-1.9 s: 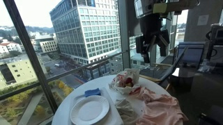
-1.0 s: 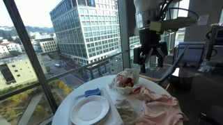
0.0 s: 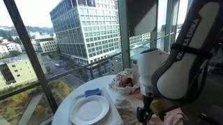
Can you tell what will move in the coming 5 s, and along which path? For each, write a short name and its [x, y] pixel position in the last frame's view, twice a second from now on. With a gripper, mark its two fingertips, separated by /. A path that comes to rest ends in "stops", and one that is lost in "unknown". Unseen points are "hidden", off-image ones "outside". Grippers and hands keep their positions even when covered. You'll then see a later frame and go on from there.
pink cloth: [160, 109] [160, 109] [160, 109] [161, 108] [162, 106] [161, 102] [161, 98] stops
gripper: [161, 119]/outside [158, 117]/[145, 123] outside outside [161, 110]/[160, 111] [166, 91]/[165, 91] [161, 83]/[160, 83] [163, 81]/[158, 83] [162, 91]/[151, 94] [157, 96]/[146, 98] [158, 96]/[147, 98]

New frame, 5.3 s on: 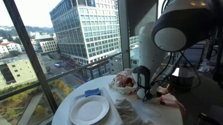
pink cloth: [160, 97] [160, 97] [156, 93] [150, 86] [153, 92] [155, 95] [156, 94] stops
gripper: [154, 98]/[146, 99] [150, 97]/[149, 97] [146, 84]/[145, 84] [151, 70]/[150, 70] [155, 83]/[154, 84] [163, 89]/[161, 90] [165, 83]/[157, 85] [155, 80]/[144, 83] [143, 93]/[130, 95] [138, 101]/[126, 107] [137, 101]/[129, 109]

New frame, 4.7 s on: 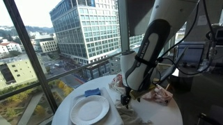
off-white towel: [128, 114] [128, 114] [128, 114] [128, 114] [128, 114] [137, 113] [151, 112] [165, 112] [161, 113] [158, 114] [160, 113]
gripper: [138, 101]/[128, 108] [135, 102]/[129, 111] [130, 104]/[127, 114] [128, 107]/[127, 113] [126, 107]/[126, 108] [133, 98]/[133, 99] [161, 97]/[161, 98] [171, 95]/[171, 96] [163, 96]/[163, 98] [161, 95]/[162, 99] [160, 92]/[160, 103]

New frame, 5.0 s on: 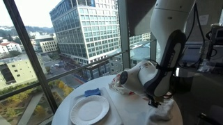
off-white towel: [160, 113] [160, 113] [160, 113] [160, 113] [160, 113] [158, 112] [154, 111] [149, 109] [144, 108] [138, 107] [137, 107]
gripper: [160, 92]/[160, 103] [161, 99]/[154, 111] [153, 112]/[141, 119] [152, 117]/[138, 119] [154, 121]/[141, 120] [151, 122]/[146, 121] [151, 120]/[151, 120] [144, 103]/[144, 103] [134, 94]/[134, 94] [133, 96]/[129, 96] [143, 100]/[133, 100]

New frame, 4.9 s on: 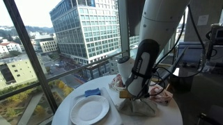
gripper: [141, 100]/[131, 99] [153, 100]/[141, 99] [157, 99]/[145, 97] [155, 101]/[144, 97] [153, 104]/[143, 99] [155, 103]/[145, 98] [156, 104]/[147, 99] [155, 106]/[146, 101] [149, 106]/[145, 103] [148, 103]/[148, 103] [148, 94]/[148, 94]

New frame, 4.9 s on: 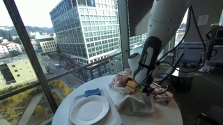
off-white towel: [137, 106] [135, 102] [132, 96] [132, 97] [135, 103] [144, 110] [143, 112] [141, 114] stops
gripper: [149, 95]/[148, 95] [147, 81]/[147, 81] [139, 67]/[139, 67] [130, 76]/[129, 76] [146, 93]/[145, 93] [169, 106]/[168, 106] [175, 112]/[166, 115] [159, 104]/[145, 107] [145, 104]/[132, 107] [140, 113]/[129, 118] [143, 112]/[133, 117]

